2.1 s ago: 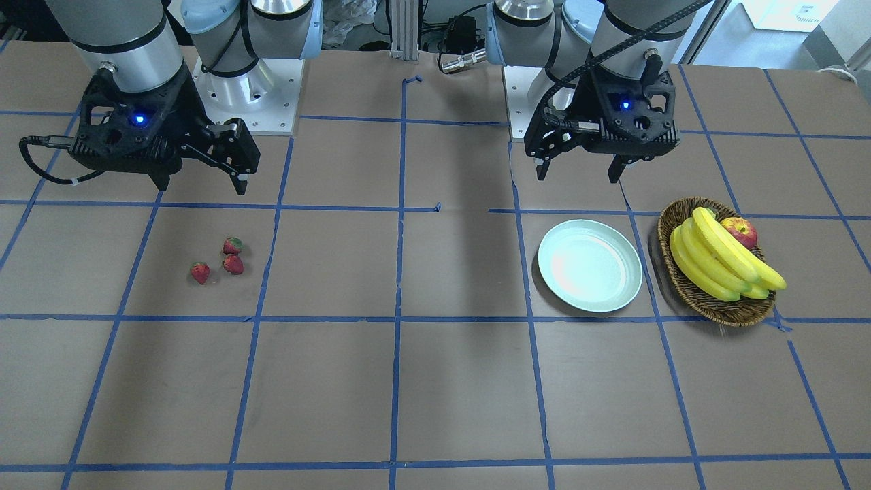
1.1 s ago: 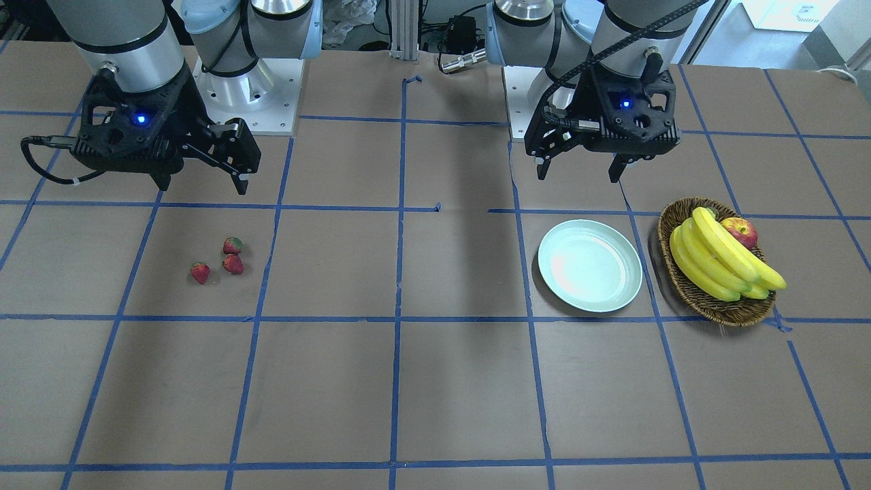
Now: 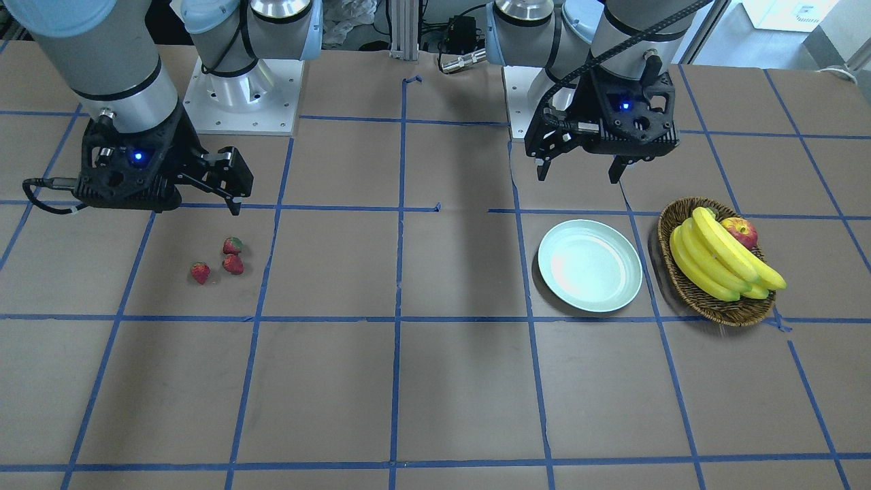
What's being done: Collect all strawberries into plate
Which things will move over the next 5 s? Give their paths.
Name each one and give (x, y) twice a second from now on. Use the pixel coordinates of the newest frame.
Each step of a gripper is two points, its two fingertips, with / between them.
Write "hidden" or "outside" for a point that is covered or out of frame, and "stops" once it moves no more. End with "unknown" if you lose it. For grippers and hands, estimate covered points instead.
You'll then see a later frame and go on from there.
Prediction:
red strawberry: (200, 272) (200, 272) (200, 272) (200, 272) (200, 272) (198, 273) (190, 279) (182, 284) (224, 292) (327, 292) (391, 293)
robot's right gripper: (235, 208)/(165, 206) (207, 233)/(142, 238) (214, 257)/(159, 265) (221, 262)/(170, 269) (218, 260)/(170, 265) (220, 265)/(172, 270) (211, 270)/(182, 274) (196, 279)/(179, 281) (231, 289)/(213, 292) (350, 282)/(332, 284) (423, 286)/(406, 287)

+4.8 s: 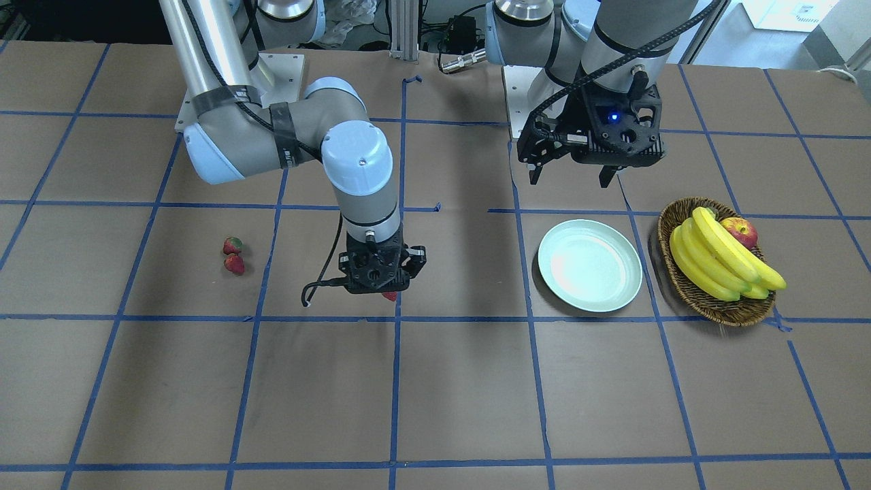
red strawberry: (391, 293) hidden hidden hidden (442, 265) stops
robot's right gripper: (400, 286)/(383, 287) (448, 279)/(431, 280) (456, 260)/(441, 260) (466, 253)/(428, 255) (438, 253)/(390, 255) (339, 264)/(287, 270) (270, 261)/(221, 274) (263, 260)/(217, 274) (259, 262)/(224, 274) (244, 267)/(228, 272) (292, 278)/(275, 281)

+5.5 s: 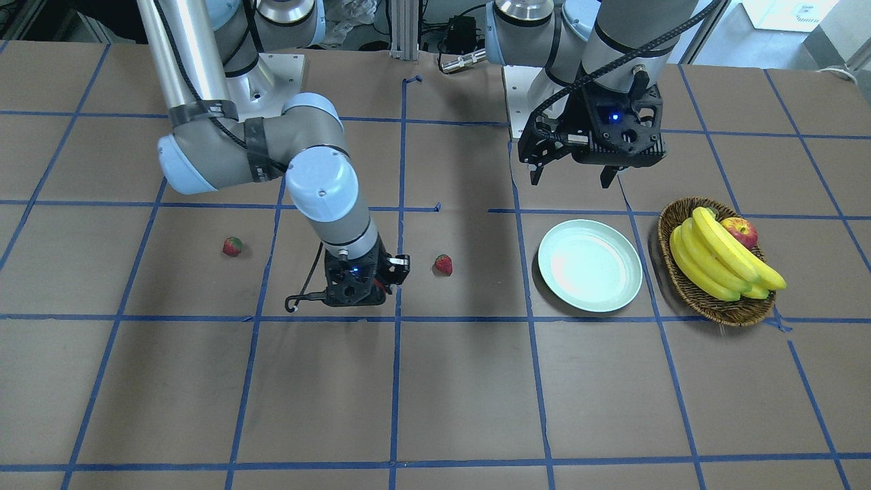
robot's right gripper: (389, 288)/(372, 289) (461, 293)/(444, 294) (487, 282)/(470, 282) (492, 275)/(462, 275) (473, 265)/(424, 265) (380, 254)/(327, 260) (298, 244)/(248, 256) (264, 247)/(217, 261) (265, 242)/(219, 255) (256, 242)/(222, 252) (247, 244)/(226, 250)

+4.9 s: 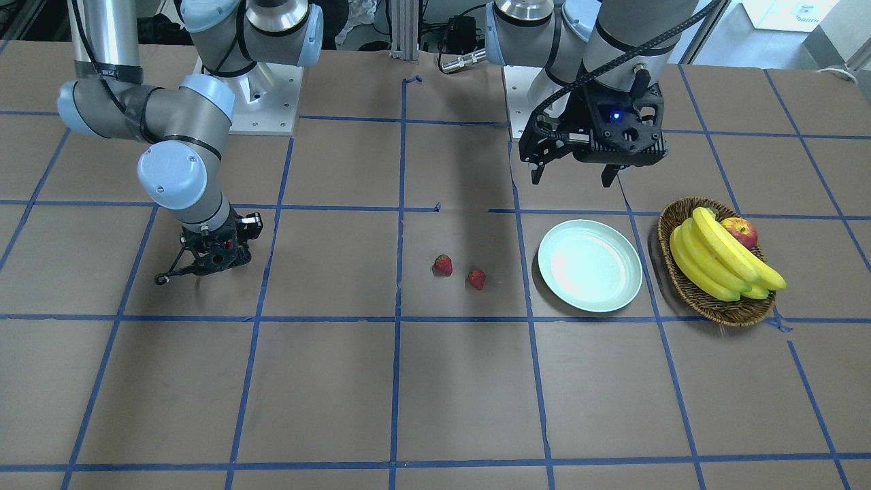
robot's left gripper: (601, 183)/(537, 181) (601, 183)/(537, 181) (601, 183)/(537, 181) (601, 183)/(537, 181) (601, 183)/(537, 181) (601, 183)/(537, 181) (601, 183)/(537, 181) (601, 184)/(537, 182) (596, 189)/(533, 187) (592, 191)/(530, 188) (561, 218)/(503, 217)
robot's right gripper: (248, 244)/(226, 250) (246, 248)/(228, 253) (291, 266)/(272, 270) (371, 286)/(353, 287) (427, 286)/(409, 287) (442, 283)/(422, 284) (441, 273)/(392, 274) (341, 227)/(285, 228) (256, 186)/(188, 179) (229, 153)/(160, 142) (224, 153)/(153, 145)

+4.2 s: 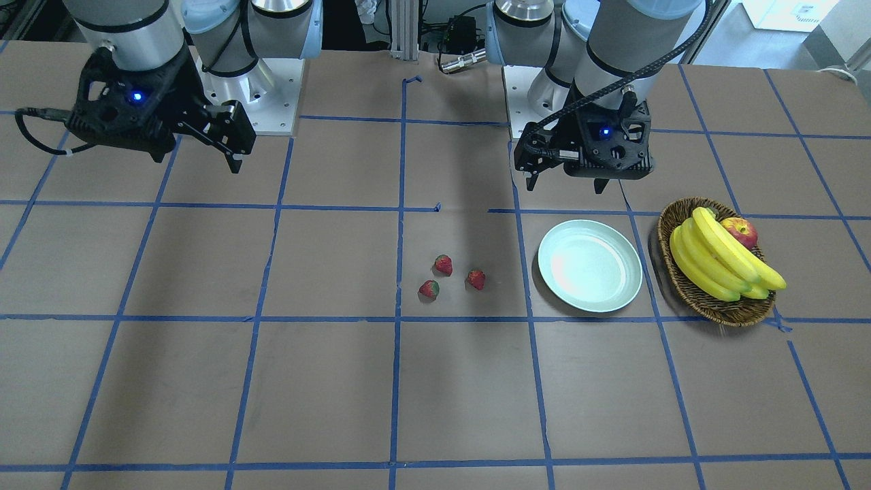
red strawberry: (475, 279) (475, 279) (475, 279) (475, 279) (475, 279) (480, 277) (491, 274) (502, 271) (539, 261) (577, 250) (575, 250)
robot's left gripper: (594, 189)/(532, 187) (582, 199)/(521, 196) (543, 234)/(490, 238) (521, 267)/(474, 270) (504, 284)/(462, 285) (494, 277)/(459, 277) (485, 277)/(468, 277) (499, 275)/(482, 275) (545, 254)/(529, 254) (586, 243)/(570, 243) (593, 244)/(569, 243)
robot's right gripper: (237, 170)/(167, 160) (225, 154)/(155, 145) stops

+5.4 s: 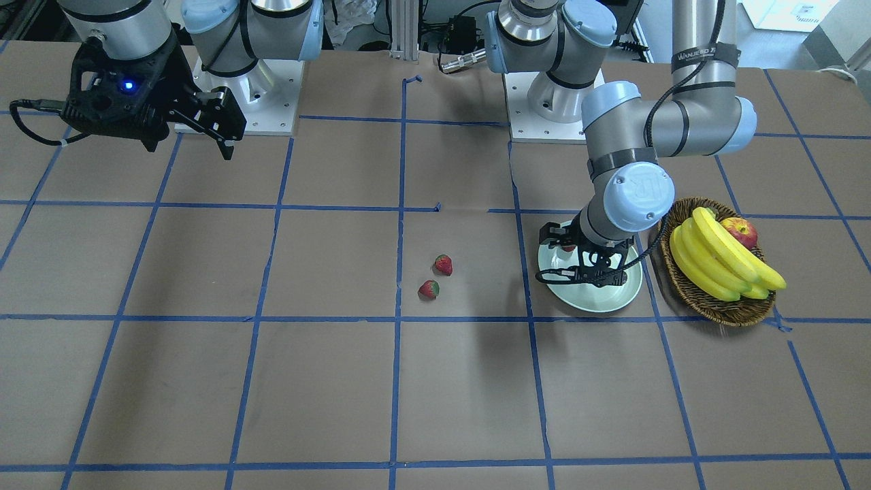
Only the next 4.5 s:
red strawberry: (442, 265) (442, 265) hidden hidden hidden hidden hidden (529, 253) (563, 255) (557, 264)
robot's left gripper: (595, 247)/(551, 244) (542, 256)/(497, 253) (484, 262)/(444, 258) (464, 267)/(428, 262) (460, 267)/(430, 264) (453, 268)/(437, 265) (475, 263)/(458, 261) (543, 246)/(525, 245) (573, 251)/(557, 251) (580, 260)/(550, 260)

